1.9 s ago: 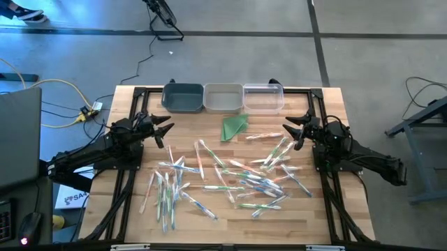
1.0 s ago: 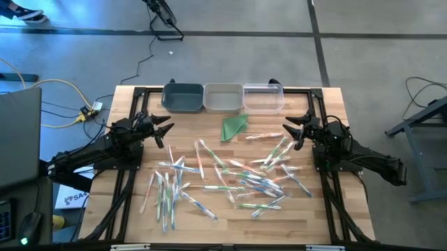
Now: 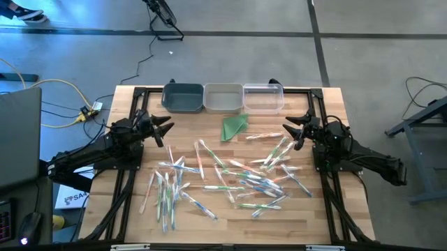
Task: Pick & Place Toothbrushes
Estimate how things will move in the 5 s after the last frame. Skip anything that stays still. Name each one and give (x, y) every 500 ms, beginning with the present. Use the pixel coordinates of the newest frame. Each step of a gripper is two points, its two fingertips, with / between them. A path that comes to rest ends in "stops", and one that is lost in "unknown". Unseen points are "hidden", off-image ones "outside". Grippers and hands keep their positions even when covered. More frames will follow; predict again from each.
wrapped orange toothbrush: (264, 136) (264, 136) (264, 136) (264, 136) (264, 136) (264, 136) (264, 136) (264, 136) (264, 135) (263, 135) (256, 129)
robot's right gripper: (282, 125)/(285, 118) (283, 124)/(285, 118) (283, 123)/(286, 117) (285, 120)/(288, 113) (276, 117)/(280, 111) (267, 125)/(270, 119) (266, 135)/(268, 129) (267, 138)/(269, 132) (268, 138)/(269, 135) (267, 138)/(268, 137) (265, 137)/(265, 136)

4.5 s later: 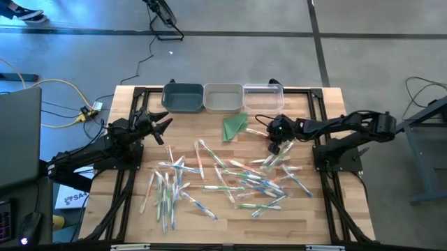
wrapped orange toothbrush: (263, 135) (256, 129) (249, 123) (242, 117) (230, 117) (227, 115) (227, 109) (228, 106) (227, 108) stops
robot's left gripper: (170, 114)/(173, 119) (170, 114)/(173, 120) (170, 114)/(174, 120) (173, 116)/(176, 124) (180, 116)/(182, 123) (193, 109)/(195, 116) (211, 101)/(212, 108) (216, 102)/(217, 109) (219, 102)/(220, 110) (223, 105)/(224, 113) (228, 108)/(229, 115)
robot's right gripper: (267, 138)/(268, 137) (265, 137)/(265, 136) (255, 126)/(255, 125) (245, 119)/(245, 119) (232, 118)/(232, 118) (228, 117)/(228, 117) (229, 114)/(229, 114) stops

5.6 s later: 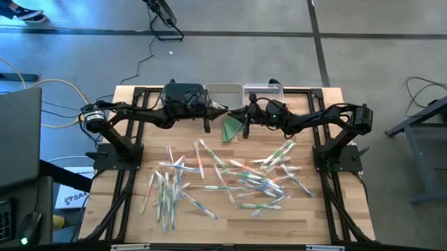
wrapped orange toothbrush: (226, 110) (226, 110) (226, 110) (226, 110) (225, 110) (211, 101) (192, 97) (177, 95) (179, 97) (182, 100) (183, 102)
robot's left gripper: (228, 110)/(228, 111) (228, 111)/(228, 112) (228, 111)/(228, 112) (228, 111)/(228, 112) (227, 110)/(227, 111) (216, 101)/(216, 102) (186, 82)/(186, 83) (178, 83)/(179, 84) (180, 87)/(181, 87) (176, 91)/(177, 92) (175, 90)/(178, 92)
robot's right gripper: (229, 112)/(229, 112) (228, 116)/(229, 112) (231, 118)/(233, 108) (237, 114)/(240, 106) (238, 117)/(241, 110) (241, 115)/(241, 115) (248, 115)/(248, 115) stops

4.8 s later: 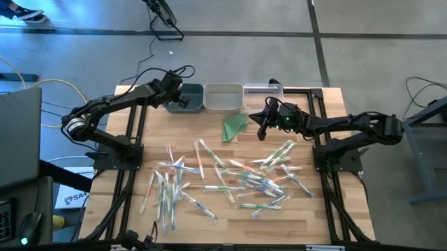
robot's left gripper: (176, 91)/(177, 91) (174, 89)/(180, 92) (181, 85)/(184, 88) (196, 96)/(196, 96) (196, 106)/(196, 106) (189, 117)/(189, 117) (188, 119)/(188, 120) (188, 121)/(188, 121) stops
robot's right gripper: (249, 116)/(249, 116) (249, 116)/(249, 116) (249, 117)/(249, 117) (250, 118)/(250, 117) (249, 116)/(249, 116) (248, 118)/(248, 118) (245, 120)/(245, 120) (250, 124)/(250, 124) (251, 128)/(251, 128) (252, 138)/(252, 138) (248, 152)/(248, 152)

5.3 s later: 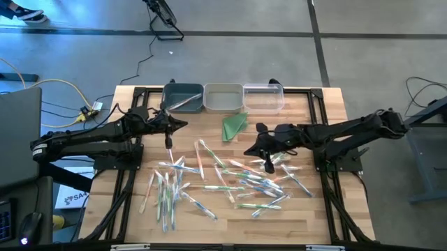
wrapped orange toothbrush: (247, 168) (247, 168) (247, 168) (247, 168) (247, 168) (247, 167) (248, 164) (247, 165) (245, 161) (246, 149) (249, 133)
robot's right gripper: (244, 154)/(244, 153) (236, 148)/(236, 147) (236, 162)/(236, 155) (238, 165)/(238, 159) (239, 169)/(239, 162) (238, 166)/(238, 161) (238, 164)/(238, 163) (238, 166)/(238, 165) (235, 160)/(235, 159) (236, 148)/(236, 147) (244, 132)/(244, 132)

